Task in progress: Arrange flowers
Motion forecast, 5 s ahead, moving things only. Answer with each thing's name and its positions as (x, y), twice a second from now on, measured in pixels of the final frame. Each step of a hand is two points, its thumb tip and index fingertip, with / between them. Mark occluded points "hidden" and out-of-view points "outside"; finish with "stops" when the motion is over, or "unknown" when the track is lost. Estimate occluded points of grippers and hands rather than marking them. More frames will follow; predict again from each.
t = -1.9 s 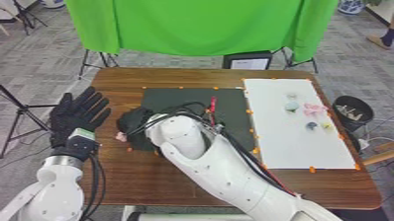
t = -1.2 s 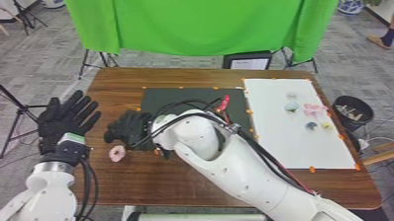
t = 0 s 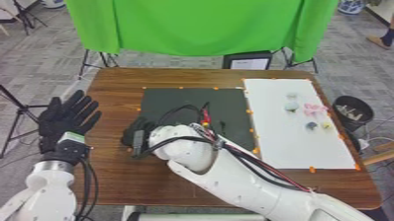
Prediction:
small purple flower: (311, 126) (311, 126) (311, 126) (311, 126) (311, 126) (311, 124) (309, 122) (306, 123) (300, 128) (294, 131) (291, 131)
left robot hand: (56, 98)/(81, 91) (53, 102)/(78, 94) (50, 105)/(75, 97) (49, 106)/(74, 97) (49, 106)/(74, 97) (50, 107)/(75, 98) (54, 109)/(79, 101) (56, 109)/(81, 102) (56, 111)/(81, 104) stops
right robot hand: (132, 144)/(123, 142) (138, 137)/(125, 133) (144, 130)/(127, 125) (205, 131)/(191, 127) (281, 133)/(271, 132) (326, 134)/(318, 134) (322, 132)/(315, 133) (317, 131)/(310, 131) (310, 129)/(302, 127) (305, 129)/(296, 126) (307, 131)/(293, 132)

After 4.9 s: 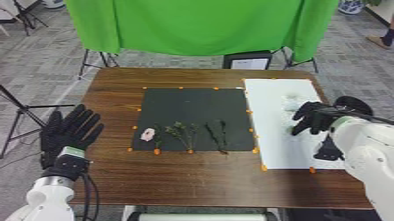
small purple flower: (291, 131) hidden hidden hidden hidden hidden hidden hidden hidden hidden (161, 117)
left robot hand: (58, 112)/(83, 105) (60, 111)/(84, 104) (59, 112)/(83, 105) (58, 112)/(83, 105) (65, 107)/(89, 101) (68, 105)/(92, 98) (70, 104)/(93, 97) (69, 105)/(91, 98) (65, 107)/(88, 99) (53, 109)/(78, 101) (46, 111)/(71, 102)
right robot hand: (310, 130)/(293, 133) (298, 136)/(291, 128) (294, 133)/(287, 128) (206, 111)/(199, 107) (149, 112)/(142, 108) (155, 117)/(148, 114) (160, 120)/(153, 116) (161, 120)/(154, 115) (181, 117)/(167, 110) (269, 108)/(252, 102) (326, 112)/(309, 109)

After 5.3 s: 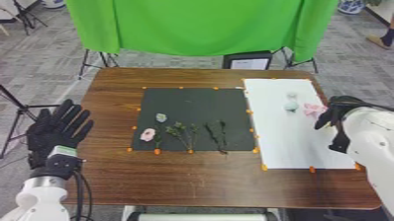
yellow flower: (326, 126) hidden hidden hidden (195, 105) hidden hidden (172, 126) stops
light blue flower: (292, 107) (292, 107) (292, 107) (292, 107) (292, 107) (292, 107) (292, 107) (292, 107) hidden (288, 107) (267, 105)
left robot hand: (45, 110)/(70, 100) (47, 110)/(72, 101) (49, 110)/(74, 102) (53, 109)/(78, 101) (61, 107)/(85, 100) (65, 104)/(89, 97) (65, 103)/(89, 96) (64, 103)/(88, 96) (63, 104)/(87, 97) (66, 105)/(90, 97) (67, 106)/(91, 99)
right robot hand: (332, 126)/(316, 128) (329, 131)/(321, 134) (325, 130)/(320, 133) (280, 112)/(274, 110) (194, 109)/(188, 105) (172, 117)/(165, 113) (176, 123)/(169, 117) (200, 115)/(190, 104) (276, 98)/(263, 99) (291, 107)/(279, 108) (270, 108)/(261, 106)

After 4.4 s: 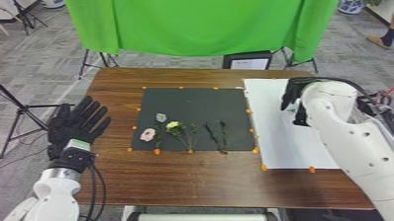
light blue flower: (292, 107) (271, 105) (250, 104) (229, 105) (207, 112) (192, 118) (189, 120) stops
left robot hand: (65, 104)/(89, 97) (67, 106)/(90, 99) (69, 107)/(91, 101) (71, 108)/(93, 101) (76, 104)/(98, 97) (79, 102)/(101, 95) (79, 101)/(100, 95) (75, 102)/(98, 95) (71, 102)/(94, 96) stops
right robot hand: (295, 107)/(283, 109) (274, 107)/(265, 106) (254, 108)/(247, 103) (233, 110)/(229, 103) (210, 117)/(206, 110) (196, 122)/(191, 115) (195, 124)/(188, 115) (236, 112)/(226, 106) (294, 102)/(281, 101) (317, 110)/(306, 110) (309, 112)/(303, 114)

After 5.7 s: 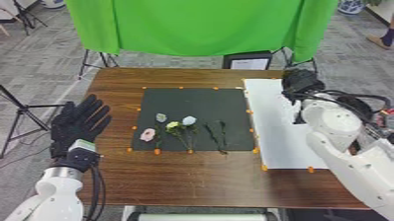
small white flower: hidden hidden hidden (292, 96) (292, 96) hidden (292, 96) hidden hidden (252, 96) (243, 120)
left robot hand: (70, 102)/(94, 95) (73, 101)/(96, 95) (75, 101)/(99, 95) (77, 101)/(101, 95) (76, 100)/(99, 94) (78, 99)/(101, 93) (78, 99)/(100, 92) (78, 95)/(101, 87) (74, 96)/(98, 88) stops
right robot hand: (292, 102)/(285, 95) (264, 109)/(258, 102) (237, 116)/(231, 110) (216, 122)/(210, 115) (232, 116)/(223, 110) (272, 89)/(257, 90) (296, 92)/(285, 92) (296, 100)/(292, 104) (280, 101)/(276, 100) (265, 102)/(259, 96) (250, 124)/(245, 117)

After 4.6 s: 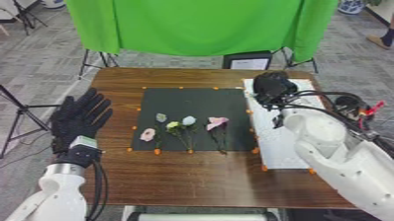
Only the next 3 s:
small white flower: (252, 96) (240, 126) (237, 129) (236, 132) (234, 135) stops
right robot hand: (262, 102)/(255, 96) (247, 130)/(242, 123) (245, 131)/(240, 125) (242, 134)/(237, 127) (235, 136)/(235, 126) (244, 128)/(237, 113) (267, 116)/(240, 99)

